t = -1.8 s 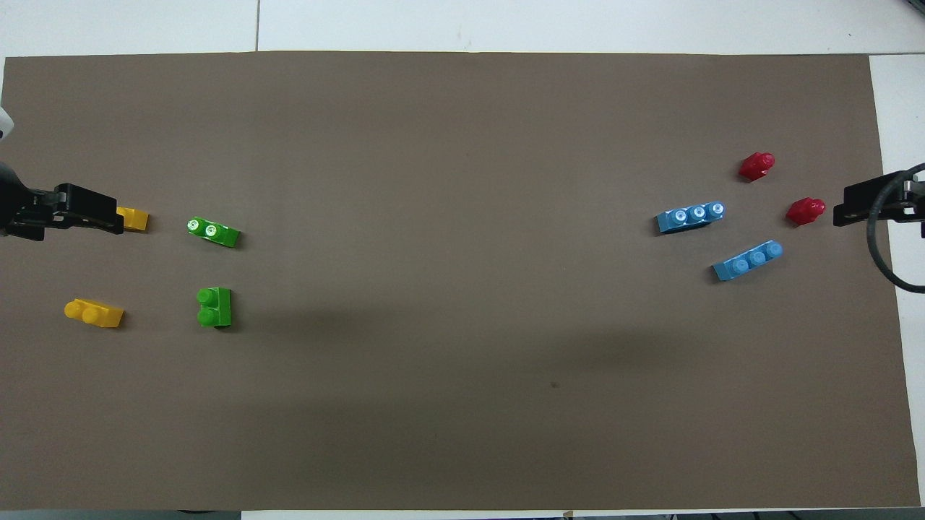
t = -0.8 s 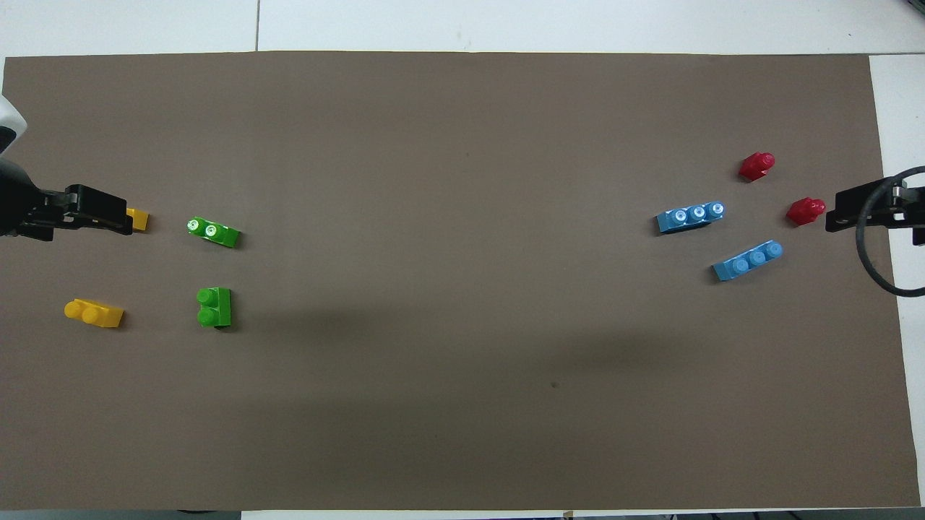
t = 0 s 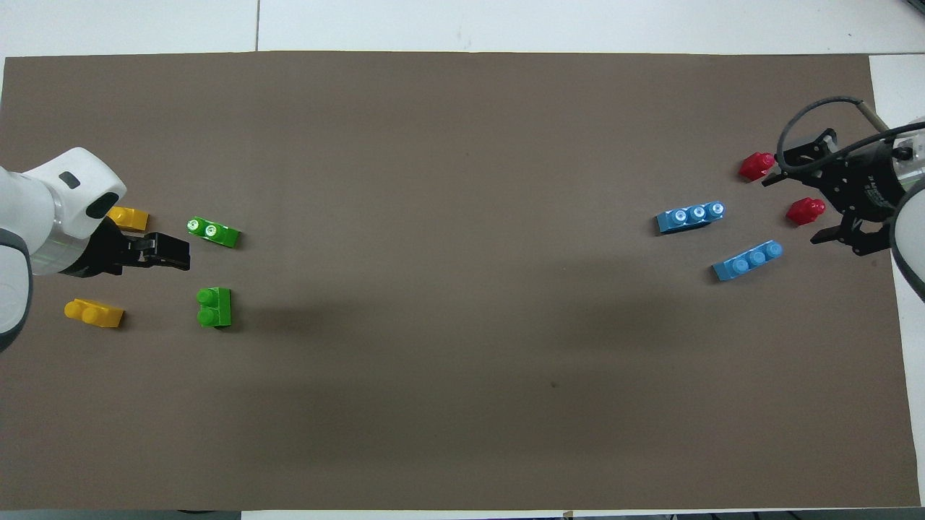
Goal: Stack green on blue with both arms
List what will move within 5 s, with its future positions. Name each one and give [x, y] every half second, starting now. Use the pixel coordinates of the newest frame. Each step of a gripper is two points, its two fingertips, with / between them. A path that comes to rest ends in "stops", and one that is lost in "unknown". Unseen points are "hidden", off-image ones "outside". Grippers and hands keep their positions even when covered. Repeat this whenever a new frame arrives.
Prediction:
green two-stud brick: [214, 306] [214, 306] [214, 306] [215, 306] [214, 305] [200, 292] [219, 281] [235, 259] [251, 244] [271, 236] [320, 227]
long blue brick: [689, 218] [689, 218] [689, 218] [689, 218] [689, 218] [689, 217] [686, 213] [682, 196] [592, 186] [528, 190] [507, 197]
robot's left gripper: [183, 262]/[120, 267] [216, 286]/[160, 291] [231, 297]/[178, 302] [233, 302]/[190, 306] [222, 302]/[203, 307] [208, 277]/[188, 288] [224, 265]/[208, 281] [236, 243]/[227, 264] [253, 226]/[250, 249] [257, 223]/[261, 245] [316, 222]/[324, 244]
robot's right gripper: [813, 233]/[768, 180] [776, 214]/[748, 163] [745, 223]/[721, 174] [729, 229]/[711, 180] [723, 238]/[710, 189] [715, 235]/[705, 191] [699, 218]/[695, 201] [695, 204]/[691, 186] [607, 188]/[604, 168] [539, 201]/[537, 181] [519, 209]/[517, 190]

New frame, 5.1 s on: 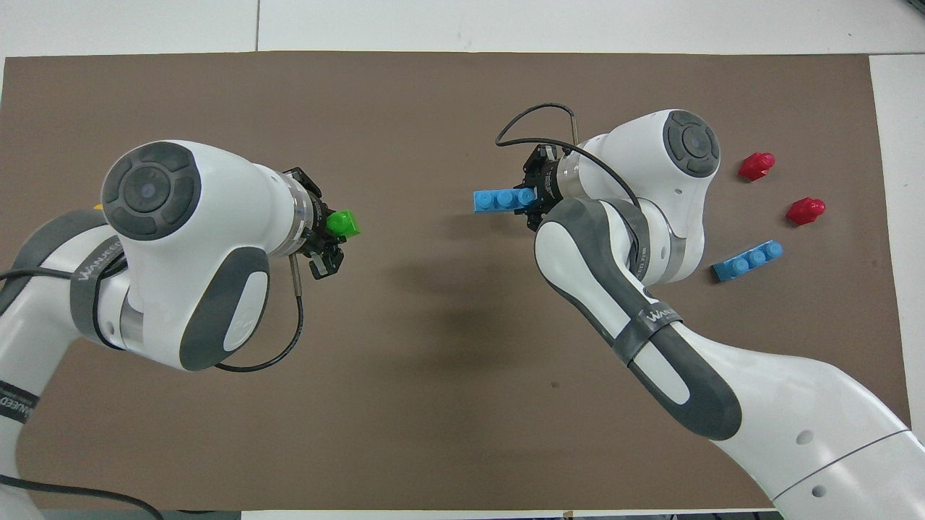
green two-stud brick: [335, 224] [363, 222] [407, 200] [423, 220] hidden hidden hidden hidden hidden hidden hidden
long blue brick: [504, 199] [503, 200] [464, 230] [458, 238] stops
robot's left gripper: [328, 215]/[336, 237] [382, 197]/[390, 219] [394, 190]/[403, 210] [412, 208]/[419, 228] [433, 207]/[439, 226] [436, 218]/[442, 237] [447, 221]/[453, 240] stops
robot's right gripper: [520, 210]/[518, 190] [509, 214]/[509, 195] [481, 240]/[481, 221] [476, 246]/[476, 228] stops

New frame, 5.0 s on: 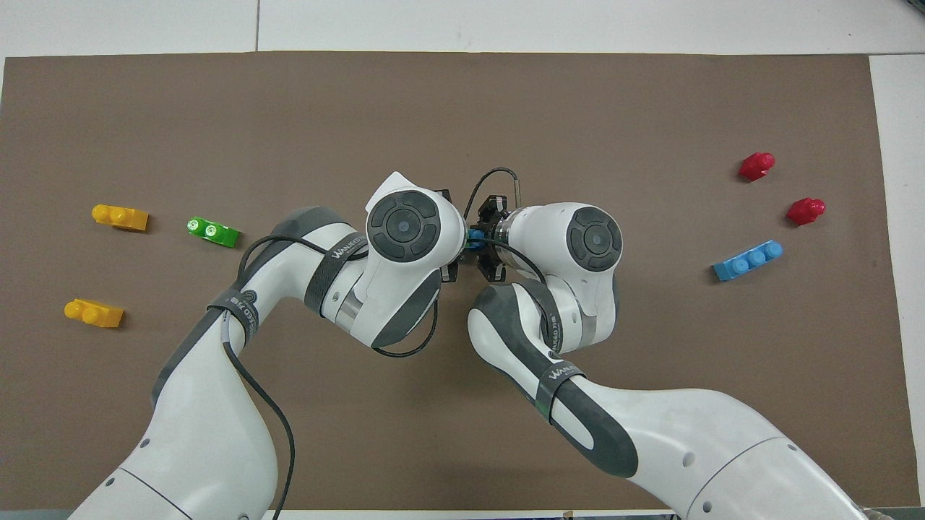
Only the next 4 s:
robot's left gripper: [447, 226]/[449, 245] [421, 213]/[426, 252] [370, 176]/[380, 233] [267, 180]/[264, 248] [156, 198]/[120, 263] [142, 219]/[74, 258] [101, 219]/[21, 239] [122, 228]/[44, 242] [123, 228]/[45, 241]
robot's right gripper: [475, 246]/[475, 228] [483, 256]/[485, 215] [511, 243]/[515, 194] [608, 195]/[603, 139] [750, 177]/[704, 136] [811, 179]/[746, 162] [864, 213]/[792, 206] [912, 259]/[830, 254] [908, 262]/[827, 257]

